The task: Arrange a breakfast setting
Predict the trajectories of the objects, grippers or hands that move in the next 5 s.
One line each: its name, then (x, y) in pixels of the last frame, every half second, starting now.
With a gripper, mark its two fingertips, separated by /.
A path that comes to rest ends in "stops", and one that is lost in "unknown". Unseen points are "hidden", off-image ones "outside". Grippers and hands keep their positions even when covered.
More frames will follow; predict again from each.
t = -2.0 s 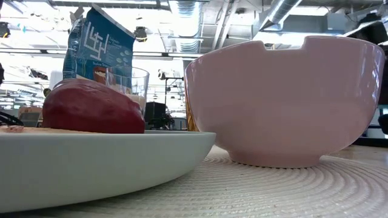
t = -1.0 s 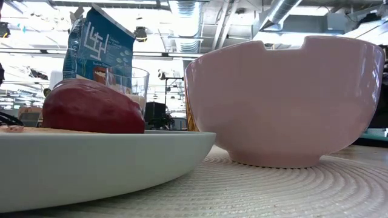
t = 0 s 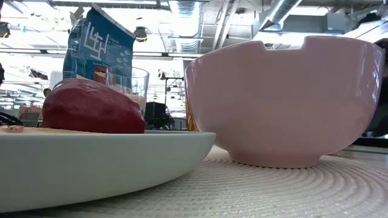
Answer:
robot's right gripper: (364, 137)/(368, 142) (377, 136)/(382, 142) (328, 142)/(333, 147) (320, 151)/(324, 155) (324, 155)/(329, 159) (354, 129)/(359, 133) outside outside outside outside outside

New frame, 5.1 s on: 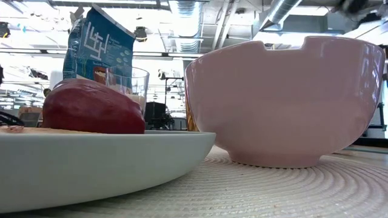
robot's left gripper: outside outside outside outside outside (87, 14)/outside (74, 43)/(36, 10) (72, 48)/(31, 18) (77, 52)/(44, 23) stops

